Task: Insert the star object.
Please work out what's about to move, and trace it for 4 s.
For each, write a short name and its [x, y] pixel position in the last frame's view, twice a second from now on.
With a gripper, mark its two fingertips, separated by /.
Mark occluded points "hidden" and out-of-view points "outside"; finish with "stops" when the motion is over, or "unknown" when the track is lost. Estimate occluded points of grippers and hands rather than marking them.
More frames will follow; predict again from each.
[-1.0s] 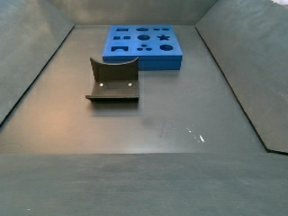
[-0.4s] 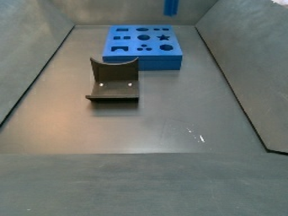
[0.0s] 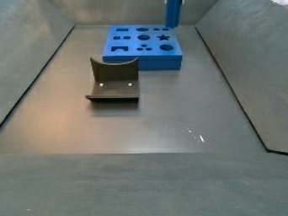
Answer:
blue star-shaped peg: [173, 9] [172, 18] [171, 21] [171, 22] [169, 22] [167, 21] [167, 22] [168, 29] [169, 34]
robot gripper: [166, 4]/[183, 4] [164, 13]/[181, 13] [164, 17]/[180, 17] [164, 18]/[180, 17] [163, 18]/[177, 16] [161, 18]/[175, 16] [161, 18]/[176, 17] [162, 25]/[176, 24] [163, 31]/[177, 29]

